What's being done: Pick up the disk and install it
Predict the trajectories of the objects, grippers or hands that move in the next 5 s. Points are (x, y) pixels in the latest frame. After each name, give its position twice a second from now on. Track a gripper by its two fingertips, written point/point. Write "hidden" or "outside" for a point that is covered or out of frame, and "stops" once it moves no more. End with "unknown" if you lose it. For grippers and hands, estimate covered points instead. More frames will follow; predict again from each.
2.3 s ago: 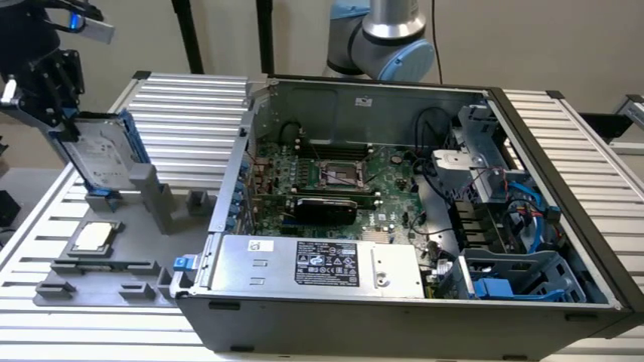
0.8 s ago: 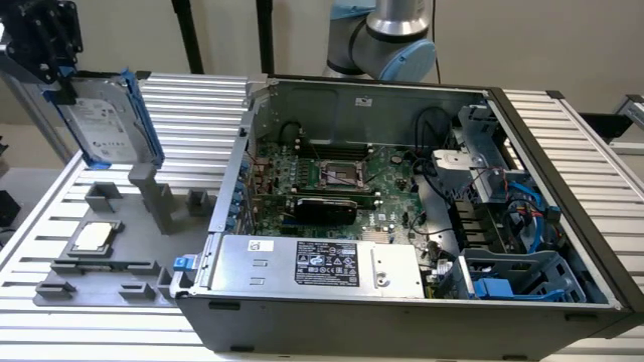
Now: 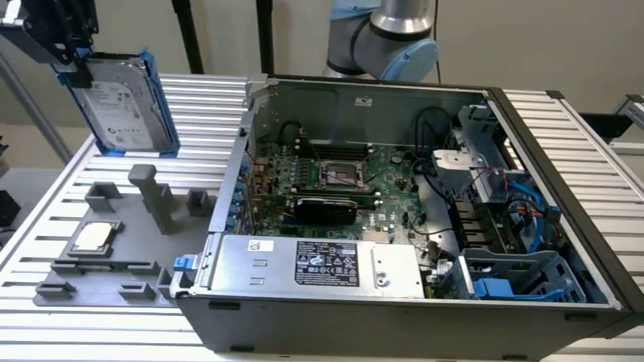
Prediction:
hard disk in blue caddy: (121, 105) (134, 93) (147, 82) (160, 70) (175, 63) (192, 61) (210, 59) (229, 59) (250, 60) (272, 62) (293, 63)
gripper: (87, 81)/(87, 81) (100, 70)/(100, 70) (114, 57)/(114, 57) (127, 42)/(127, 42) (142, 32)/(142, 32) (160, 29)/(160, 29) (179, 29)/(179, 29) (199, 30)/(199, 30) (220, 31)/(220, 31) (241, 32)/(241, 32) (263, 35)/(263, 35)

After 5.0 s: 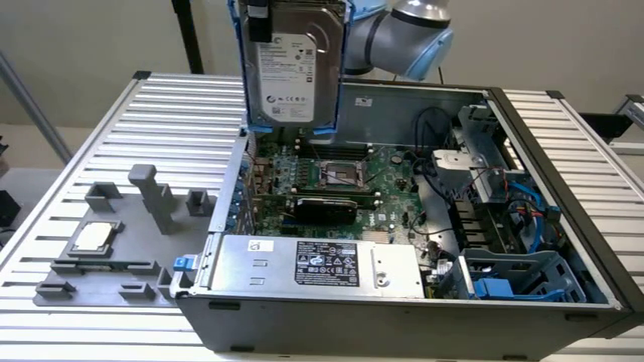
hard disk in blue caddy: (293, 63) (315, 68) (337, 73) (359, 78) (382, 83) (406, 88) (427, 96) (448, 106) (467, 116) (487, 129) (508, 146)
gripper: (263, 35)/(263, 35) (285, 39)/(285, 39) (308, 43)/(308, 43) (331, 48)/(331, 48) (355, 54)/(355, 54) (378, 60)/(378, 60) (399, 68)/(399, 68) (419, 76)/(419, 76) (439, 86)/(439, 86) (457, 97)/(457, 97) (480, 116)/(480, 116)

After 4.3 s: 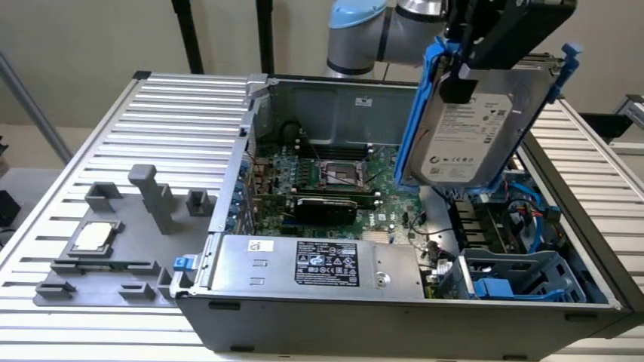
hard disk in blue caddy: (479, 123) (500, 140) (518, 157) (534, 175) (552, 185) (568, 190) (578, 194) (578, 194) (577, 195) (575, 199) (572, 202)
gripper: (450, 92)/(450, 92) (473, 110)/(473, 110) (490, 126)/(490, 126) (509, 145)/(509, 145) (535, 156)/(535, 156) (559, 164)/(559, 164) (569, 167)/(569, 167) stops

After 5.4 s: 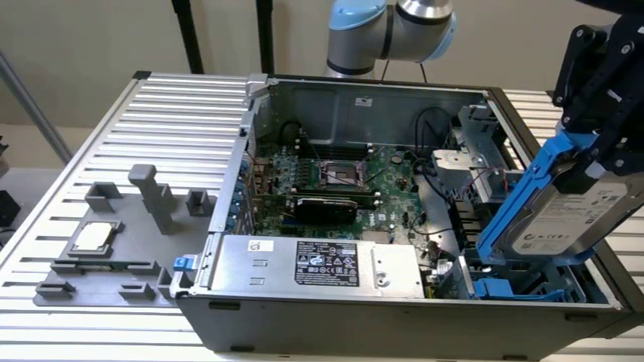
hard disk in blue caddy: (571, 205) (566, 210) (563, 213) (561, 216) (559, 218) (556, 220) (554, 222) (554, 224) (552, 225) (550, 227) (548, 229)
gripper: (562, 178)/(562, 178) (558, 185)/(558, 185) (555, 188)/(555, 188) (553, 191)/(553, 191) (550, 194)/(550, 194) (546, 196)/(546, 196) (547, 198)/(547, 198) (546, 199)/(546, 199) (545, 201)/(545, 201) (543, 203)/(543, 203) (539, 205)/(539, 205)

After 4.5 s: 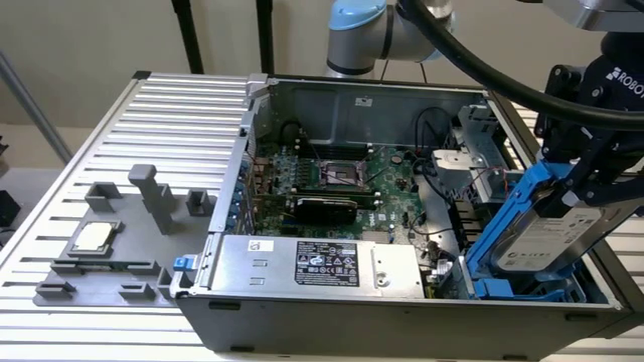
hard disk in blue caddy: (550, 227) (548, 229) (546, 231) (542, 235) (538, 239) (534, 244) (530, 248) (527, 251) (524, 254) (521, 258) (516, 265)
gripper: (543, 203)/(543, 203) (539, 205)/(539, 205) (536, 208)/(536, 208) (532, 212)/(532, 212) (528, 216)/(528, 216) (524, 221)/(524, 221) (519, 226)/(519, 226) (515, 231)/(515, 231) (510, 235)/(510, 235) (507, 239)/(507, 239) (501, 219)/(521, 258)

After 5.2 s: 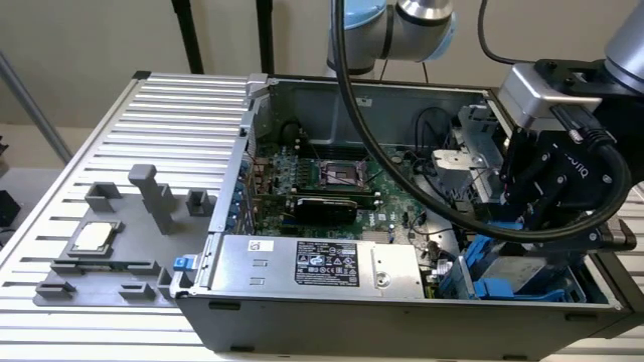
hard disk in blue caddy: (513, 267) (504, 284) (500, 291) stops
gripper: (497, 201)/(533, 273) (498, 201)/(536, 274) (504, 201)/(542, 274) (504, 201)/(542, 274) (504, 201)/(542, 274) (509, 222)/(527, 257) (519, 232)/(519, 232) (531, 213)/(531, 213) (554, 209)/(554, 209) (575, 207)/(575, 207) (595, 207)/(595, 207)

